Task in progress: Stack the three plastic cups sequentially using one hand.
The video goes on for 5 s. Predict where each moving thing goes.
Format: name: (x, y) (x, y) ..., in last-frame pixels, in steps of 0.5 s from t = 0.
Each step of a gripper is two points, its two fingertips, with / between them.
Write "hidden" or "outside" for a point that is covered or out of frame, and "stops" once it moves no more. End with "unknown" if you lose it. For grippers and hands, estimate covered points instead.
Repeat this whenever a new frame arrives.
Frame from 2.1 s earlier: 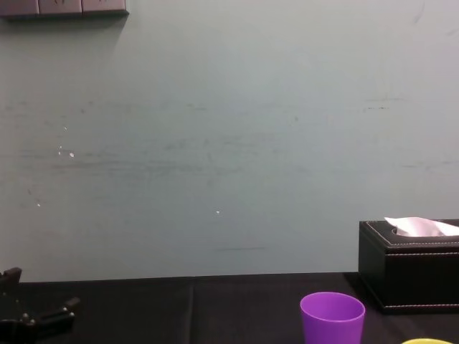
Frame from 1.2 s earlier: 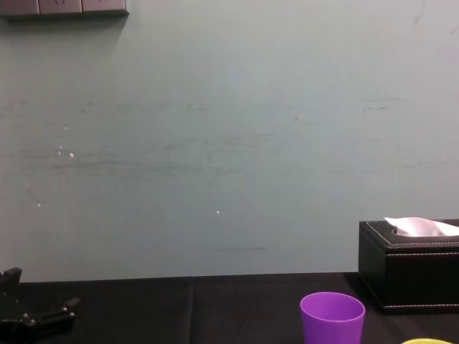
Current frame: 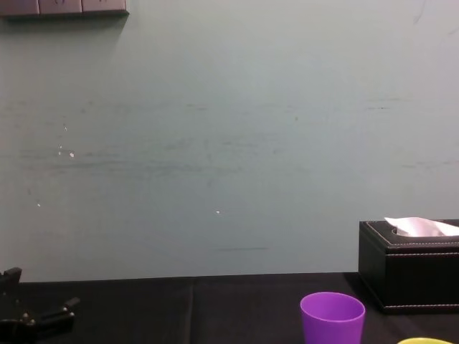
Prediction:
yellow-green plastic cup: (423, 343) (434, 313) (435, 287) (399, 277) (364, 267) (340, 263) (334, 271) (336, 282) (335, 292) (334, 329) (334, 329)
right gripper: outside outside (422, 287)/(439, 264) (384, 277)/(402, 256) (346, 266)/(364, 247) (321, 262)/(339, 244) (316, 270)/(334, 252) (317, 281)/(336, 262) (316, 283)/(337, 261) (318, 285)/(348, 251) (334, 282)/(363, 247)

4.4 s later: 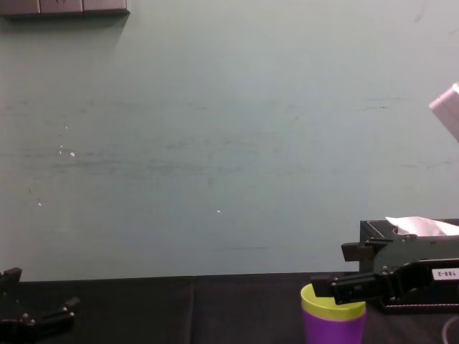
right gripper: (315, 286)/(345, 252) (331, 283)/(360, 248) (347, 280)/(375, 244) (363, 288)/(389, 251) (377, 314)/(403, 275) (391, 339)/(417, 299) outside outside outside outside outside

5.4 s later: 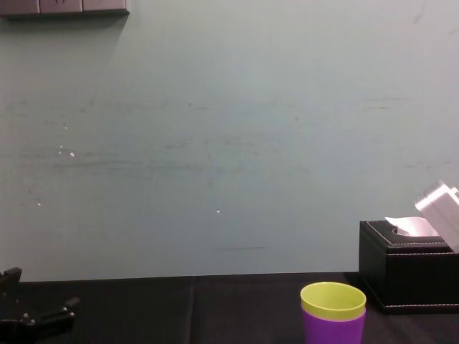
blue plastic cup: hidden hidden (308, 343) (327, 287) (332, 257) (331, 248) (330, 249) (332, 255) (335, 261) (338, 267) (335, 299)
right gripper: outside outside (288, 343)/(310, 327) (306, 287)/(326, 267) (312, 257)/(331, 237) (311, 248)/(331, 230) (311, 248)/(330, 231) (313, 255)/(332, 237) (316, 261)/(335, 242) (318, 266)/(338, 246) (318, 268)/(342, 245)

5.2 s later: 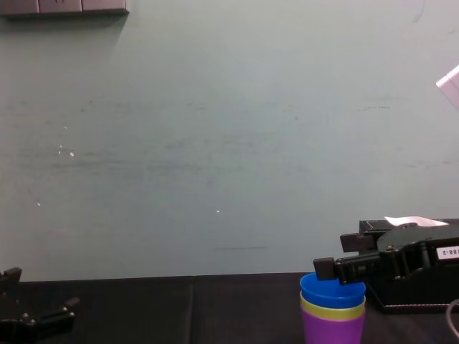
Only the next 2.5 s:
right gripper: (317, 269)/(344, 243) (336, 250)/(365, 227) (356, 231)/(386, 211) (401, 260)/(436, 235) (424, 286)/(458, 259) (427, 290)/(458, 263)

